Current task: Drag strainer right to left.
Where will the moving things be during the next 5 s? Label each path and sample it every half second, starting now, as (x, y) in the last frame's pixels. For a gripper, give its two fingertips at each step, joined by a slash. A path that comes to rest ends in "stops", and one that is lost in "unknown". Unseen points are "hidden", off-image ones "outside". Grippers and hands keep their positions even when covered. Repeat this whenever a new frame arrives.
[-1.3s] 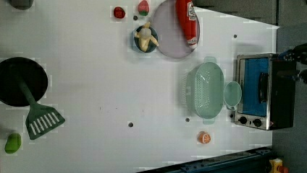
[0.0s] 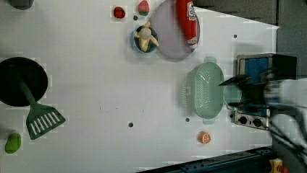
green oval strainer: (204, 90) (204, 90) (201, 90) (197, 91) (193, 91) (186, 92) (177, 96) (168, 97) (157, 99) (140, 96) (129, 94)
black robot gripper: (219, 85)/(227, 104) (200, 81)/(202, 101) (189, 80)/(189, 101) (179, 82)/(181, 102) (178, 84)/(181, 103) (177, 86)/(180, 103) (169, 88)/(171, 106) (159, 88)/(161, 107) (147, 88)/(148, 109) (126, 85)/(128, 108) (110, 83)/(112, 108)

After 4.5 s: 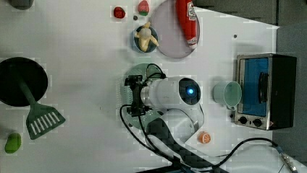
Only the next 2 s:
green oval strainer: (141, 96) (129, 94) (118, 92) (115, 94) (115, 95)
black robot gripper: (127, 85)/(129, 108) (111, 83)/(112, 108) (96, 84)/(97, 109) (117, 92)/(122, 116) (209, 68)/(221, 95)

